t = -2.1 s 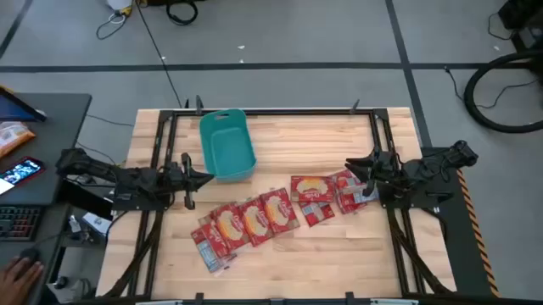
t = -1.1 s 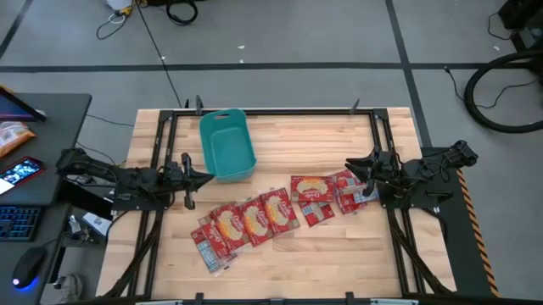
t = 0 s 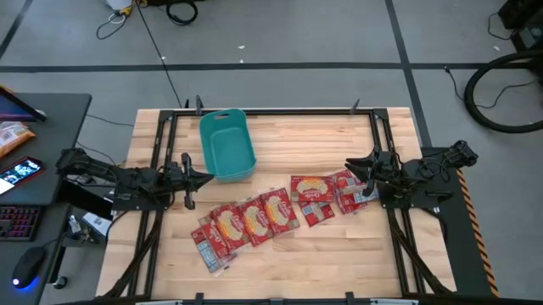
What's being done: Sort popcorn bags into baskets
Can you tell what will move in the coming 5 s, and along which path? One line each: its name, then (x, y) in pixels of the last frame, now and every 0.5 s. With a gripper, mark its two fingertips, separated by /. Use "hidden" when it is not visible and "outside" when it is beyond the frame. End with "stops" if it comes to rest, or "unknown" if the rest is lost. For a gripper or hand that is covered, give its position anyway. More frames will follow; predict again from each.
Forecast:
robot's right gripper: (345, 163)/(346, 159) (345, 163)/(346, 159) (347, 158)/(348, 154) (357, 147)/(357, 142) (335, 161)/(336, 156) (306, 179)/(308, 174) (297, 193)/(298, 187) (313, 208)/(313, 196) (312, 205)/(312, 195) (312, 201)/(312, 192) (312, 200)/(313, 194)

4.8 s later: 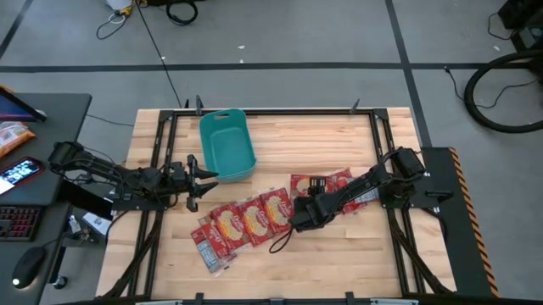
red popcorn bag: (311, 187) (312, 187) (306, 172) (299, 157) (282, 136) (245, 136) (235, 132) (236, 150) (234, 154) stops
robot's right gripper: (312, 201)/(313, 192) (313, 199)/(313, 198) (311, 196)/(311, 195) (304, 175)/(304, 174) (286, 145)/(286, 144) (257, 139)/(256, 139) (245, 135)/(244, 135) (241, 144)/(237, 142) (242, 139)/(238, 136) (250, 155)/(247, 149) (259, 180)/(259, 173)

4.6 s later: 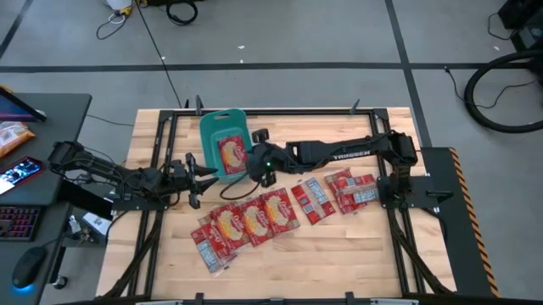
red popcorn bag with blue label: (358, 190) (358, 190) (358, 190) (358, 190) (358, 190) (358, 190) (358, 190) (352, 189) (335, 188) (329, 187) (330, 187)
red popcorn bag: (345, 191) (345, 191) (345, 191) (345, 191) (345, 191) (345, 191) (345, 191) (341, 189) (324, 187) (318, 186) (319, 185)
red popcorn bag with blue label: (313, 201) (313, 201) (313, 201) (313, 201) (313, 201) (313, 201) (313, 201) (311, 200) (303, 198) stops
robot's left gripper: (218, 170)/(219, 178) (218, 170)/(219, 178) (215, 166)/(217, 174) (210, 161)/(213, 170) (210, 161)/(212, 170) (213, 163)/(214, 172) stops
robot's right gripper: (248, 159)/(247, 152) (263, 183)/(264, 176) (284, 192)/(286, 185) (311, 205)/(316, 197) (349, 205)/(356, 195) (370, 206)/(373, 193) (366, 205)/(368, 192) (355, 204)/(357, 191) (329, 202)/(329, 190) (324, 198)/(326, 186) (326, 199)/(327, 185)

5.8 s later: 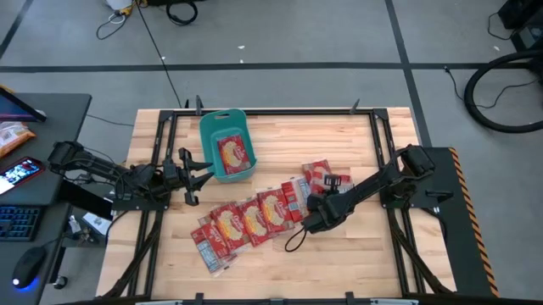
red popcorn bag with blue label: (331, 185) (310, 176) (277, 153) (252, 138) (239, 143) (239, 149) (237, 154) (232, 155) stops
robot's right gripper: (327, 193)/(327, 193) (310, 182)/(310, 182) (277, 155)/(277, 154) (258, 145)/(258, 145) (246, 146)/(246, 146) (242, 147)/(241, 147) (246, 145)/(244, 144) (254, 143)/(252, 140) (271, 150)/(271, 146) (293, 165)/(295, 157) (318, 181)/(321, 171)

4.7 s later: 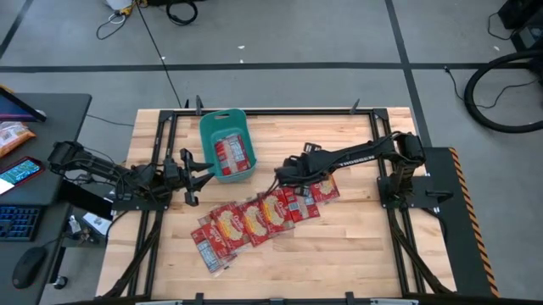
red popcorn bag: (321, 181) (321, 181) (321, 181) (321, 181) (323, 180) (309, 172) (298, 145) (275, 133) (246, 137) (238, 141) (231, 150)
red popcorn bag with blue label: (300, 199) (300, 199) (300, 199) (303, 200) (311, 202) stops
robot's right gripper: (302, 172)/(305, 162) (319, 182)/(323, 172) (307, 189)/(313, 181) (311, 190)/(316, 183) (319, 189)/(319, 189) (309, 179)/(309, 179) (298, 156)/(298, 156) (284, 131)/(284, 131) (255, 142)/(254, 142) (249, 146)/(249, 146) (249, 144)/(244, 143)

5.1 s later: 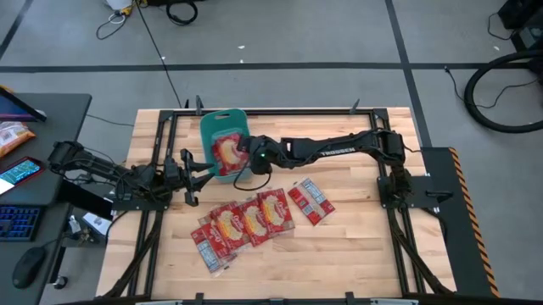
robot's right gripper: (249, 142)/(245, 140) (257, 131)/(253, 128) (265, 139)/(264, 133) (281, 153)/(282, 147) (283, 174)/(286, 168) (281, 191)/(283, 185) (281, 200)/(283, 194) (276, 205)/(278, 199) (273, 223)/(274, 216) stops

